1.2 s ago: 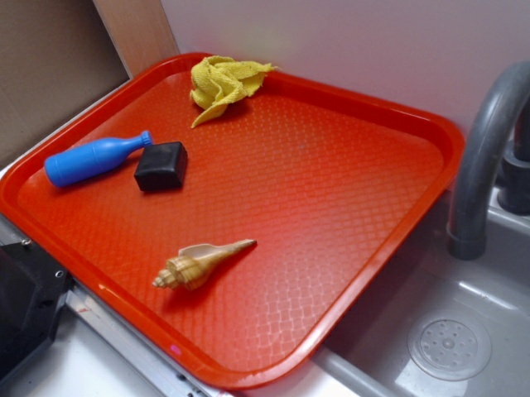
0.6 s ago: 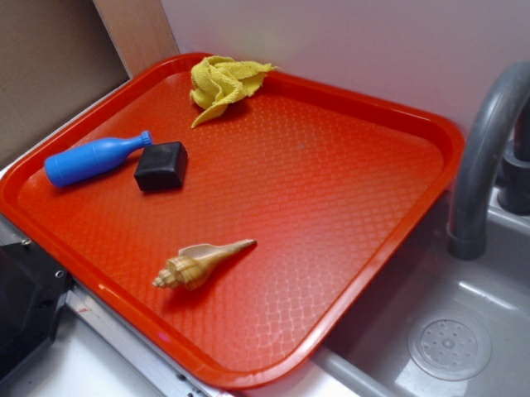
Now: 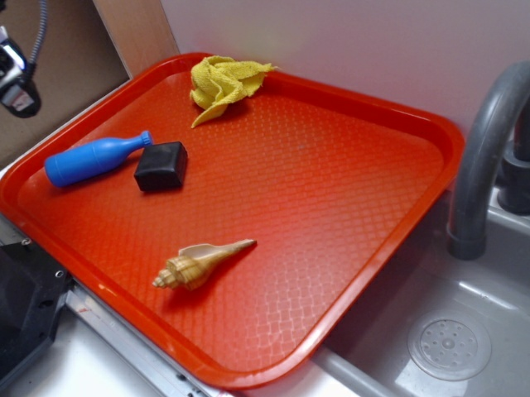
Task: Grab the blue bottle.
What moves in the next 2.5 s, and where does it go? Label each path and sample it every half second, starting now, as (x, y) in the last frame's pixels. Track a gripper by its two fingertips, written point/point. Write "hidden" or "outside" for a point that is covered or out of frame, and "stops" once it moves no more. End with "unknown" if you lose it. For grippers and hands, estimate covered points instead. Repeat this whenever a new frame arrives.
blue bottle: (95, 159) (96, 158) (97, 154) (99, 149) (100, 143) (85, 138)
robot's right gripper: (21, 64)/(35, 94) (60, 111)/(74, 145) (71, 136)/(88, 173) (78, 135)/(93, 170) (88, 143)/(96, 172) (65, 109)/(79, 139)

